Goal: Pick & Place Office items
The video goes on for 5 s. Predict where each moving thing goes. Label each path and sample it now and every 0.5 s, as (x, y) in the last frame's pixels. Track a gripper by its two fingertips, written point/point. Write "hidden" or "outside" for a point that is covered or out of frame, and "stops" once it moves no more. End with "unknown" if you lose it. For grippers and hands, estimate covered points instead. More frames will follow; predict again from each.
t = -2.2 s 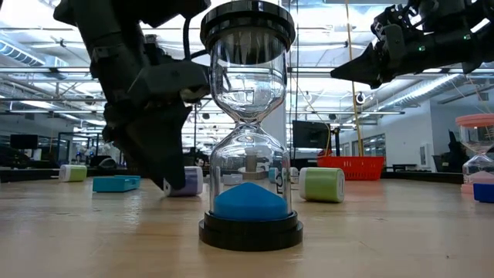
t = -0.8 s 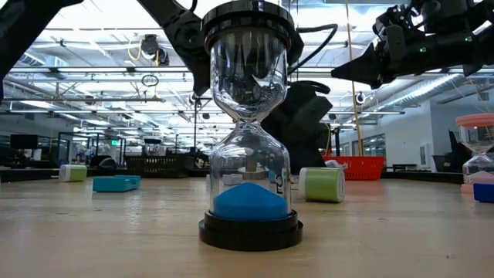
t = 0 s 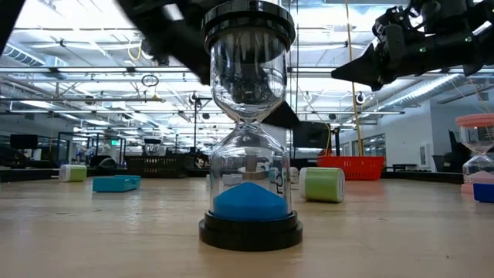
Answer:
purple and white charger: hidden hidden hidden hidden hidden (330, 173) (396, 80) hidden hidden hidden hidden
robot's left gripper: (293, 124)/(297, 122) (228, 98)/(229, 97) (226, 108)/(226, 106) stops
robot's right gripper: (332, 84)/(332, 84) (318, 97)/(318, 97) (333, 135)/(335, 138) (322, 156)/(315, 157) (332, 198)/(320, 195) (326, 187)/(322, 186) (377, 88)/(379, 99) outside outside outside outside

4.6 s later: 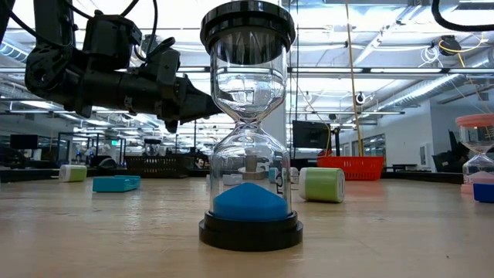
robot's left gripper: (226, 107)/(226, 105) (226, 107)/(226, 105) (226, 107)/(226, 105) (226, 106)/(226, 105) (234, 94)/(235, 93) (235, 92)/(235, 90) (215, 96)/(215, 94) (209, 119)/(210, 118) (224, 146)/(229, 144) (212, 179)/(235, 177) (209, 181)/(223, 181)
robot's right gripper: outside outside outside outside (364, 39)/(364, 39) (285, 71)/(285, 72) (277, 100)/(277, 100) stops

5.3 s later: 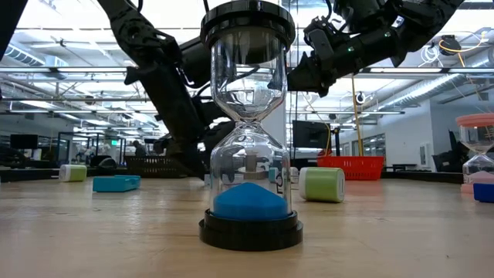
small flat white box: (225, 179) (225, 179) (227, 157) (223, 132) (222, 126) (224, 126) (231, 127) (238, 127) (255, 124) (310, 123) (339, 142)
robot's left gripper: (208, 180)/(228, 180) (212, 181)/(223, 182) (223, 157)/(232, 159) (219, 133)/(224, 127) (218, 132)/(222, 128) (215, 132)/(220, 130) (222, 131)/(228, 131) (224, 131)/(230, 132) (222, 134)/(233, 133) (222, 141)/(232, 140) (226, 137)/(234, 135)
robot's right gripper: (276, 97)/(276, 97) (276, 97)/(276, 97) (276, 97)/(276, 97) (274, 91)/(274, 91) (272, 86)/(272, 87) (254, 120)/(262, 134) (240, 116)/(251, 135) (234, 123)/(238, 131) (245, 110)/(247, 115) (325, 121)/(328, 123) (339, 147)/(341, 148)

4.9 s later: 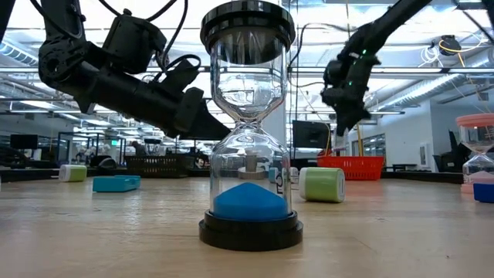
small flat white box: (340, 141) (334, 146) (328, 152) (327, 156) hidden hidden hidden hidden hidden hidden hidden
robot's left gripper: (226, 136)/(234, 135) (226, 137)/(234, 135) (226, 137)/(234, 135) (226, 137)/(234, 135) (226, 137)/(234, 136) (226, 137)/(233, 136) (227, 137)/(232, 136) (234, 134)/(234, 134) (247, 121)/(248, 120) (247, 120)/(248, 119) (242, 109)/(242, 109)
robot's right gripper: (341, 143)/(343, 144) (334, 154)/(335, 155) (335, 160)/(336, 161) (334, 165)/(335, 166) (332, 165)/(334, 166) (331, 164)/(333, 163) (332, 140)/(332, 140) (337, 115)/(337, 115) (343, 79)/(343, 79) (353, 83)/(353, 83) (355, 91)/(355, 91)

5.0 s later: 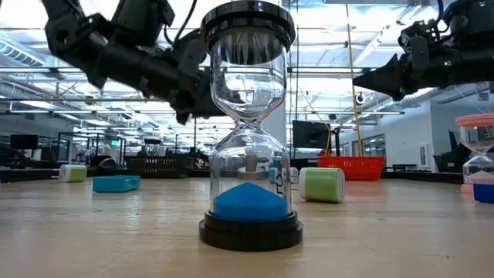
green and white charger: (73, 173) (73, 173) (73, 173) (73, 173) (73, 173) (78, 173) (121, 153) (194, 127) (218, 144) (233, 156) (248, 168)
robot's left gripper: (242, 109)/(242, 109) (207, 107)/(209, 103) (166, 112)/(177, 104) (125, 127)/(138, 125) (78, 153)/(92, 159) (52, 177)/(62, 181) (116, 157)/(121, 157) (194, 133)/(199, 129) (223, 166)/(226, 164) (263, 184)/(267, 183) (248, 145)/(250, 144)

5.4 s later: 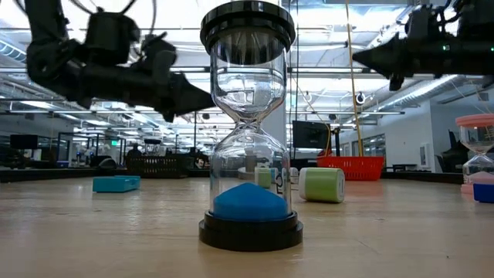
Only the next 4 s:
green and white charger: (260, 178) (260, 178) (260, 178) (260, 178) (277, 176) (306, 172) (337, 172) (374, 178) (374, 179)
robot's left gripper: (220, 101)/(220, 101) (211, 107)/(212, 105) stops
robot's right gripper: (354, 67)/(354, 67) (325, 92)/(325, 92) (294, 111)/(298, 115) (285, 145)/(291, 153) (257, 178)/(261, 177) (264, 193)/(267, 192) (354, 191)/(362, 193) (364, 186)/(379, 190) (367, 195)/(381, 197)

